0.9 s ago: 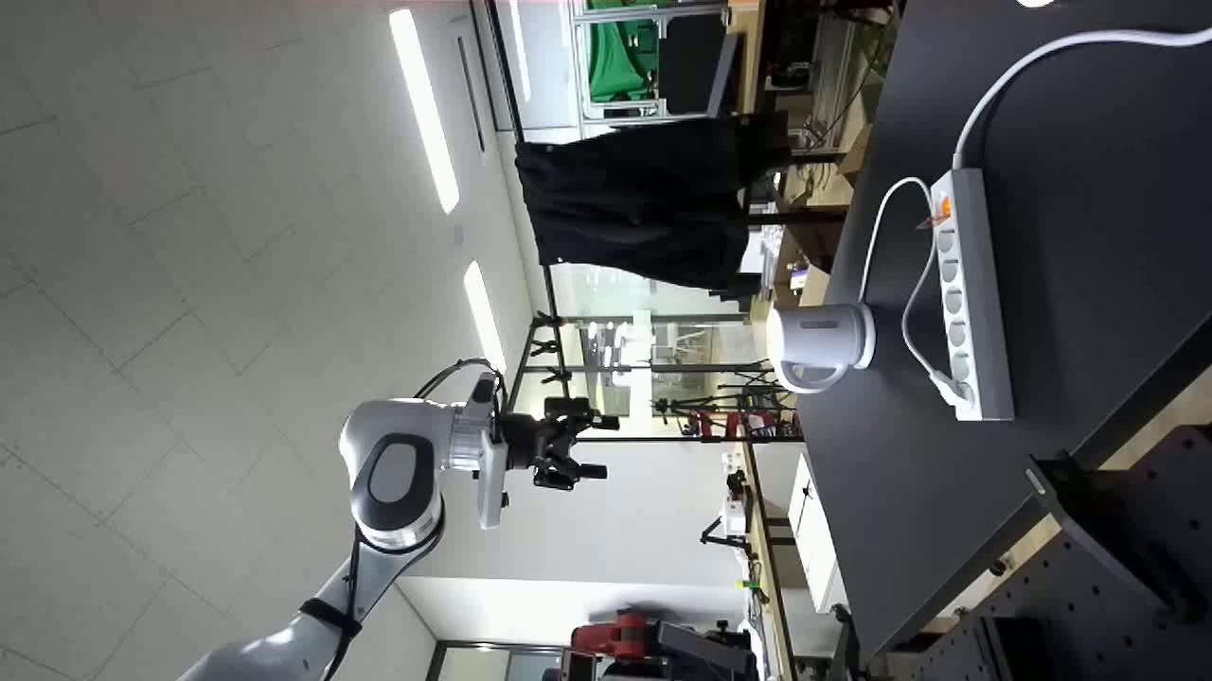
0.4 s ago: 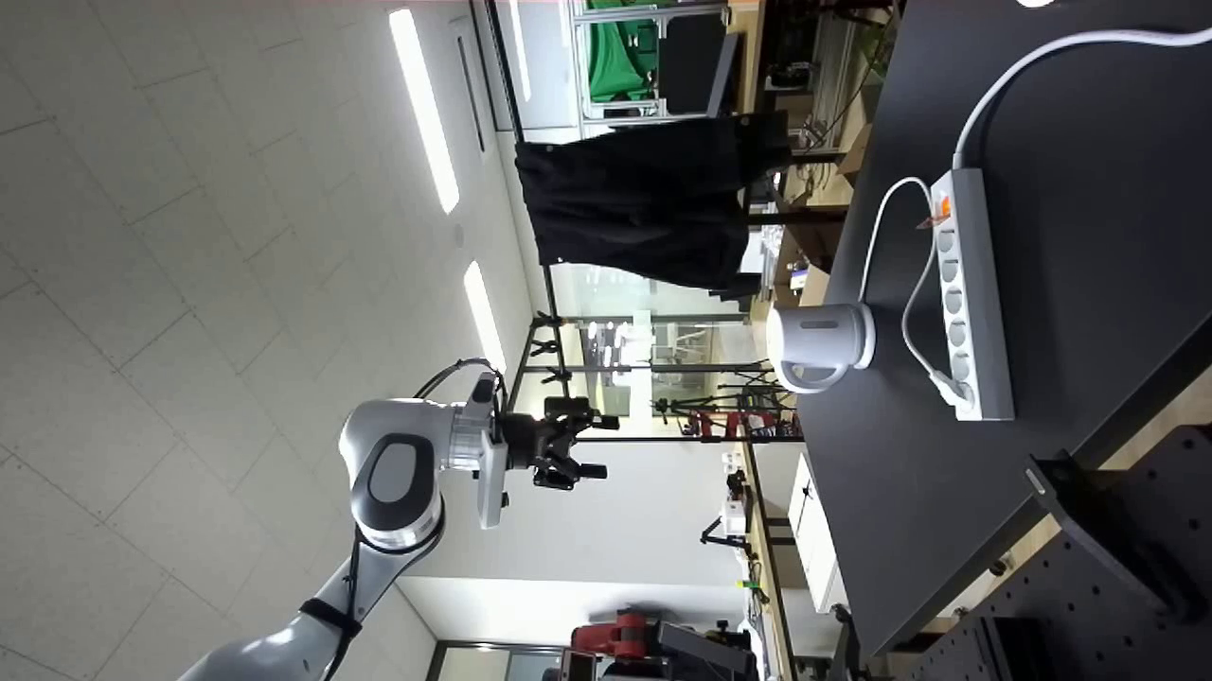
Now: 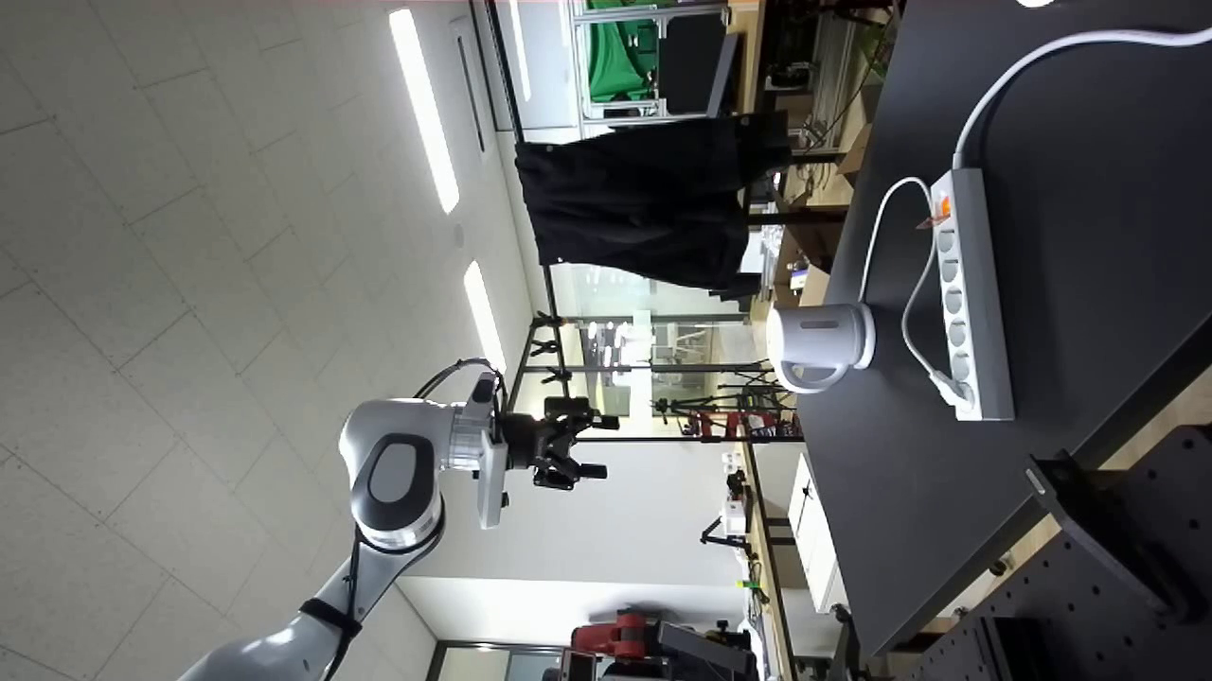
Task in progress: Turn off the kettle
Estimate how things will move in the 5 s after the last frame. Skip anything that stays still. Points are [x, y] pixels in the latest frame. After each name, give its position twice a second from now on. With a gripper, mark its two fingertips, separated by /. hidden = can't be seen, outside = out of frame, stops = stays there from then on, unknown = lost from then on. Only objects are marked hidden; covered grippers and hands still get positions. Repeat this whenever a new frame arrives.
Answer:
gripper: [617, 424]/[607, 470] [628, 414]/[621, 456] [662, 403]/[662, 420] [690, 401]/[690, 401] [703, 389]/[703, 390] [703, 389]/[703, 390] [704, 388]/[704, 389] [714, 376]/[714, 377] [732, 384]/[732, 384] [756, 394]/[756, 394] [766, 392]/[766, 393]

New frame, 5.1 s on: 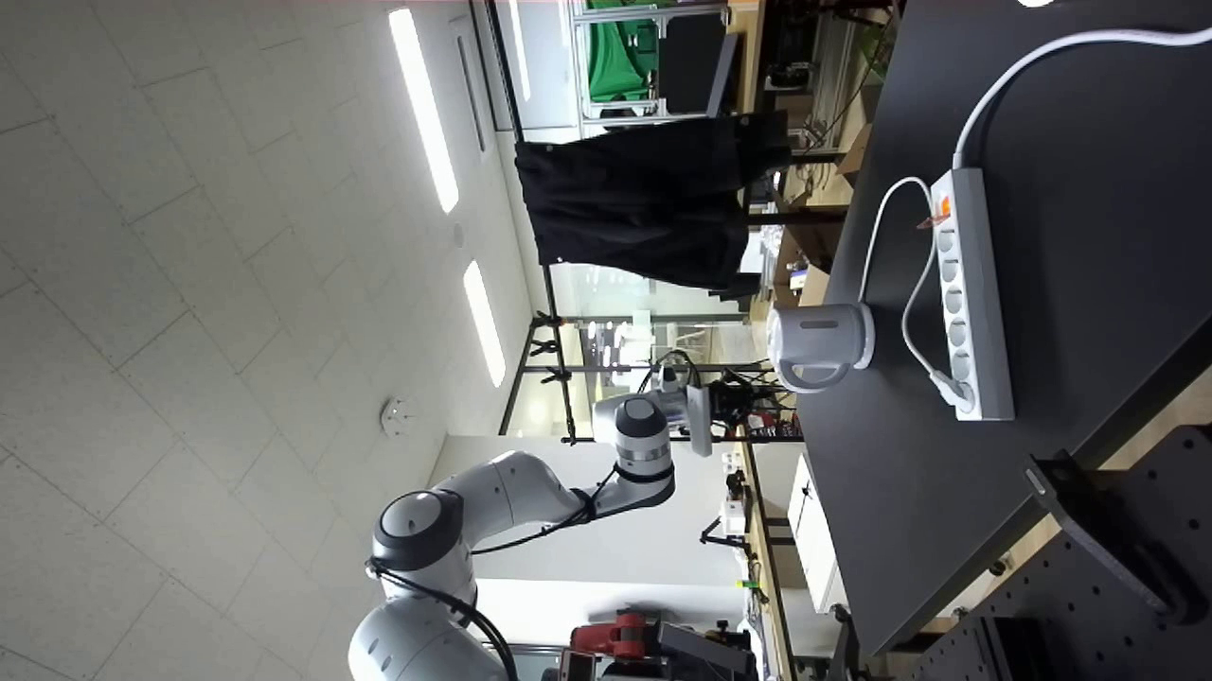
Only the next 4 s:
gripper: [768, 392]/[768, 392] [776, 390]/[776, 390] [781, 386]/[781, 386] [781, 385]/[781, 385] [783, 387]/[783, 388] [784, 390]/[784, 391] [764, 378]/[764, 379] [730, 369]/[730, 376] [720, 355]/[724, 382]

